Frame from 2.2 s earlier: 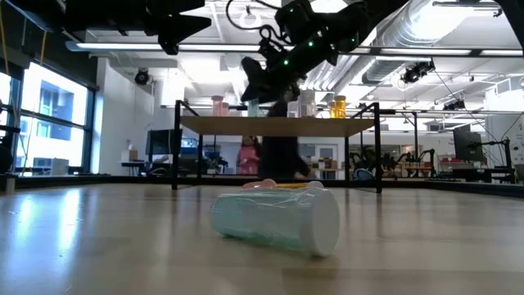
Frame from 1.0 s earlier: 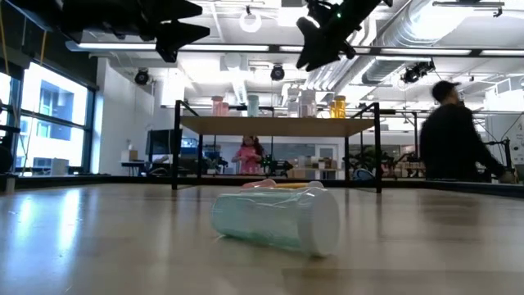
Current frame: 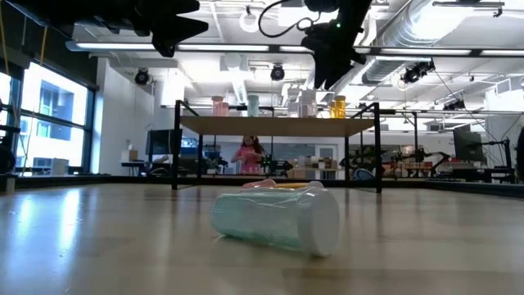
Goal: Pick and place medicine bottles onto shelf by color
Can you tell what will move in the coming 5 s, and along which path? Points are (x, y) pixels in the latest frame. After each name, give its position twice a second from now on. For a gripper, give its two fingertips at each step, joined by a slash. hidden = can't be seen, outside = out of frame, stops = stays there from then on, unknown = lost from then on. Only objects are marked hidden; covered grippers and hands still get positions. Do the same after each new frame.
robot's right gripper: (316, 89)/(324, 90) (307, 89)/(316, 92) (302, 94)/(312, 98) (300, 94)/(310, 98) (301, 94)/(311, 98) (297, 92)/(307, 97) (293, 85)/(302, 89) (312, 69)/(318, 75) (315, 94)/(319, 98) (309, 97)/(314, 100) (308, 97)/(313, 99)

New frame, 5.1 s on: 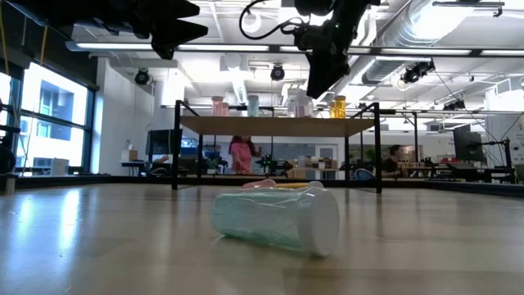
pink medicine bottle: (259, 190) (259, 190) (259, 190) (259, 190) (259, 190) (259, 190) (259, 190) (259, 190) (260, 189) (261, 187) (253, 146)
robot's left gripper: (208, 31)/(201, 14) (208, 32)/(201, 15) (207, 34)/(200, 18) (205, 44)/(198, 27) (204, 47)/(197, 30) (204, 47)/(197, 30) (204, 47)/(197, 31) (204, 47)/(197, 30) (204, 47)/(197, 31) (204, 47)/(197, 31) (202, 52)/(194, 38)
robot's right gripper: (309, 97)/(314, 100) (314, 75)/(318, 80) (323, 58)/(323, 67) (305, 70)/(302, 78) (289, 115)/(282, 115) (265, 144)/(254, 140) (259, 182)/(244, 174) (258, 183)/(244, 175) (260, 201)/(246, 192) (256, 198)/(247, 193) (241, 148)/(235, 145)

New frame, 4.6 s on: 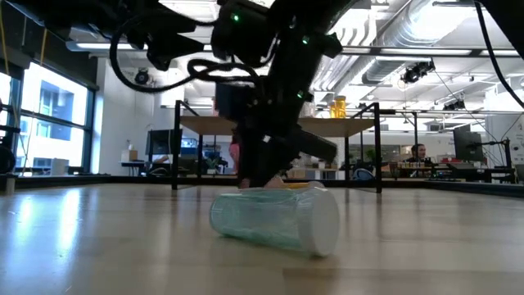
pink medicine bottle: (261, 186) (255, 136) (264, 84) (293, 103) (266, 103) (237, 83) (234, 69) (234, 56) (237, 51) (235, 46) (230, 42)
robot's left gripper: (204, 47)/(197, 31) (201, 54)/(194, 39) (201, 56)/(193, 42) (200, 57)/(192, 43) (199, 54)/(189, 41) (187, 54)/(172, 53) (193, 46)/(181, 60) (215, 49)/(211, 80) (235, 30)/(236, 62) (240, 35)/(239, 65) (240, 42)/(238, 71)
robot's right gripper: (251, 193)/(244, 188) (238, 131)/(232, 129) (253, 82)/(248, 83) (284, 102)/(278, 103) (249, 99)/(248, 105) (217, 77)/(221, 87) (216, 65)/(221, 76) (215, 56)/(220, 68) (216, 53)/(221, 65) (215, 49)/(221, 62) (207, 39)/(213, 53)

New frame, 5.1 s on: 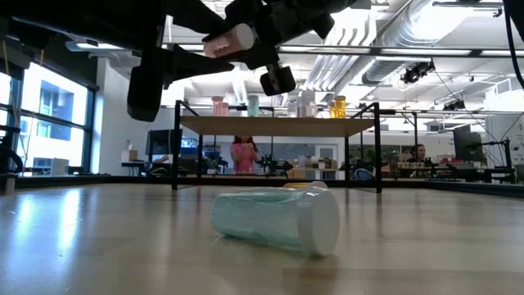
pink medicine bottle: (228, 42) (228, 46) (227, 49) (222, 51) (211, 49) (200, 47) (194, 46) (193, 47) (193, 47) (193, 46) (195, 43)
robot's left gripper: (241, 42)/(238, 71) (240, 46)/(239, 61) (240, 48)/(239, 60) (233, 56)/(234, 66) (230, 81)/(233, 84) (213, 59)/(214, 56) (200, 50)/(200, 47) (200, 47)/(200, 44) (200, 45)/(200, 42) (200, 46)/(200, 43) (200, 50)/(200, 44)
robot's right gripper: (207, 38)/(213, 52) (208, 38)/(213, 53) (206, 38)/(213, 59) (206, 3)/(208, 27) outside/(238, 6) outside/(230, 7) (201, 3)/(202, 15) (195, 28)/(197, 37) (196, 34)/(198, 43) stops

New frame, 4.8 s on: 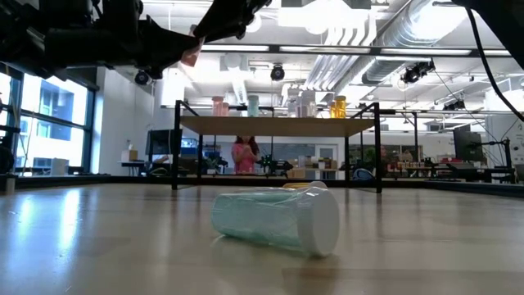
pink medicine bottle: (192, 46) (199, 39) (211, 42) (225, 56) (225, 40) (223, 51) (216, 79) (216, 89) (216, 98) (216, 104) (213, 104)
robot's left gripper: (200, 47)/(200, 44) (198, 52)/(200, 42) (192, 50)/(196, 40) (182, 47)/(186, 36) (179, 45)/(182, 34) (180, 48)/(183, 37) (180, 58)/(183, 49) (179, 61)/(183, 53) stops
robot's right gripper: (196, 36)/(197, 40) (202, 33)/(203, 37) (213, 34)/(215, 37) (230, 53)/(234, 56) (226, 24)/(230, 29) (224, 45)/(228, 49) (216, 72)/(220, 75) (216, 91)/(219, 93) (216, 97)/(219, 99) stops

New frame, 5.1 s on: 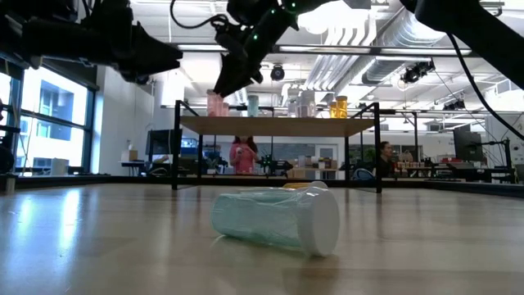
robot's left gripper: (179, 63)/(183, 56) (179, 66)/(183, 59) (179, 71)/(182, 65) (179, 74)/(181, 69) (186, 63)/(185, 54) (219, 59)/(218, 52) (260, 83)/(254, 83) (291, 118)/(279, 124) (318, 153)/(304, 163) (315, 176)/(301, 189) (304, 183)/(292, 193)
robot's right gripper: (215, 93)/(221, 96) (238, 82)/(241, 87) (272, 86)/(272, 94) (304, 103)/(300, 111) (328, 105)/(324, 111) (340, 104)/(342, 104) (348, 97)/(351, 98) (351, 92)/(354, 95) (351, 87)/(354, 91) stops

